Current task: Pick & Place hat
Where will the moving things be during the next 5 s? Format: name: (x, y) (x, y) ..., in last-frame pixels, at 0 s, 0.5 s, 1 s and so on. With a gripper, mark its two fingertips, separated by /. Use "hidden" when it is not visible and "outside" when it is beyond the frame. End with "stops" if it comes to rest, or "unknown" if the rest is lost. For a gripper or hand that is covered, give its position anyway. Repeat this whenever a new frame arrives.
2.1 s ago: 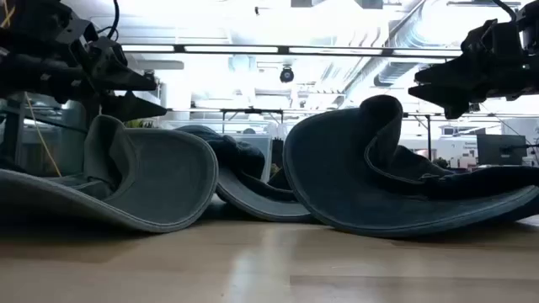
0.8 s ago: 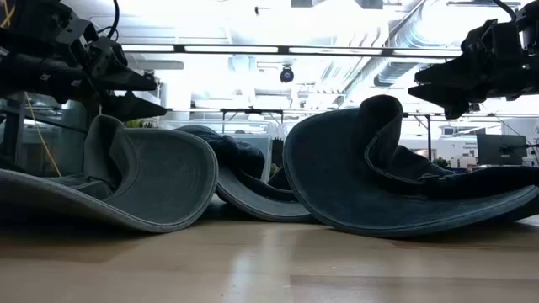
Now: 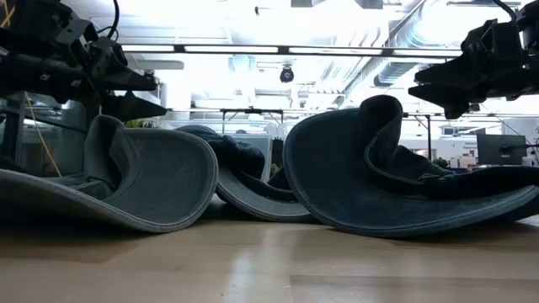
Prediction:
robot's left gripper: (160, 112)/(154, 94) (160, 112)/(154, 93) (158, 114)/(153, 93) (171, 72)/(165, 48) (172, 42)/(167, 14) outside (157, 13)/outside (144, 22)/outside (153, 40)/(145, 17) (140, 53)/(124, 38) (120, 92)/(72, 72)

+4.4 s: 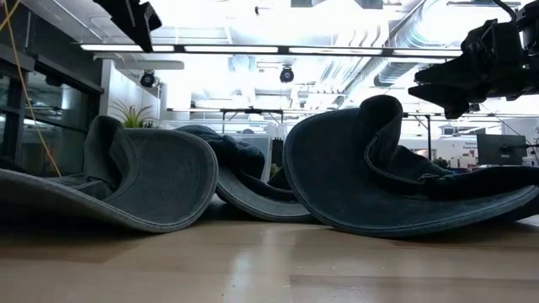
gray baseball cap: (108, 178) (108, 178) (108, 178) (108, 178) (109, 178) (109, 179) (109, 180) (108, 177) (102, 160) (95, 140) (109, 92)
robot's left gripper: (145, 47)/(132, 32) (123, 84)/(84, 65) (123, 126)/(73, 118) (129, 145)/(77, 148) (147, 147)/(93, 153) (144, 149)/(99, 153) (114, 147)/(110, 147) (107, 137)/(107, 137) (83, 104)/(83, 104) (59, 70)/(59, 70) (116, 33)/(116, 33)

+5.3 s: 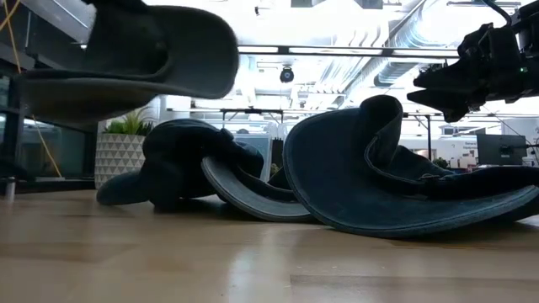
gray baseball cap: (126, 61) (178, 52) (211, 56) (224, 61) (217, 76) (217, 95) (214, 111) (212, 120) hidden hidden hidden
robot's left gripper: (148, 15)/(148, 15) (194, 12)/(194, 12) (229, 22)/(229, 22) (243, 35)/(243, 35) (229, 50)/(229, 50) (231, 67)/(231, 67) (237, 86)/(237, 86) (235, 95)/(235, 95) (227, 105)/(231, 99) (230, 95)/(234, 89) (239, 63)/(243, 54)

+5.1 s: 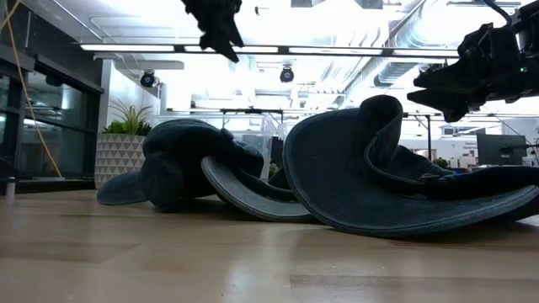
robot's left gripper: (238, 59)/(243, 49) (236, 39)/(243, 22) (201, 10)/outside (153, 1)/outside (139, 71)/(148, 60) (171, 104)/(181, 95) (182, 120)/(193, 116) (200, 99)/(214, 90) (210, 125)/(225, 134) (196, 120)/(209, 136) (190, 128)/(202, 147)

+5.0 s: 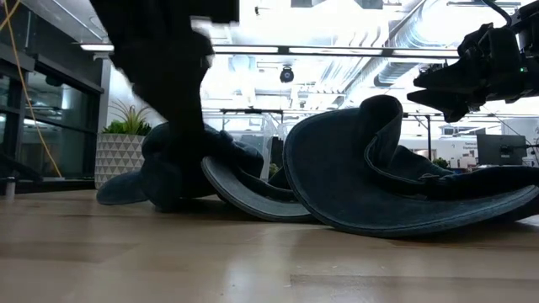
blue denim cap: (180, 165) (180, 165) (180, 164) (181, 164) (182, 165) (183, 165) (181, 155) (171, 131) (136, 118) (91, 164) (83, 175)
robot's left gripper: (190, 128)/(202, 147) (182, 148)/(193, 171) (172, 140)/(182, 165) (172, 141)/(184, 165) (178, 146)/(193, 168) (178, 151)/(189, 168) (177, 160)/(178, 160) (166, 104)/(166, 104) (163, 47)/(163, 47) (154, 42)/(154, 42) (142, 44)/(142, 44)

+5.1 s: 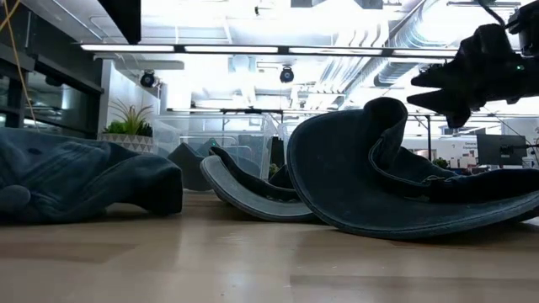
blue denim cap: (83, 175) (83, 175) (83, 175) (83, 175) (83, 175) (92, 176) (101, 177) (101, 161) (99, 135) (99, 133) (106, 122)
dark cap with light gray brim: (271, 187) (271, 187) (271, 187) (271, 187) (271, 187) (271, 187) (272, 186) (274, 180) (276, 173) (276, 173) (281, 169)
robot's left gripper: (138, 44)/(138, 44) (71, 58)/(71, 58) (51, 102)/(52, 101) (16, 145)/(52, 121) (8, 147)/(58, 109) (13, 194)/(69, 153) (38, 205)/(57, 194) (74, 172)/(74, 172) (78, 147)/(78, 147) (80, 146)/(80, 146) (88, 134)/(88, 134)
robot's right gripper: (411, 83)/(407, 100) (415, 63)/(408, 86) (415, 61)/(408, 84) (414, 65)/(408, 88) (414, 67)/(408, 90) (414, 67)/(408, 90) (415, 66)/(408, 90) (420, 50)/(410, 75) (380, 29)/(375, 57) (321, 46)/(310, 59) (272, 94)/(264, 78)

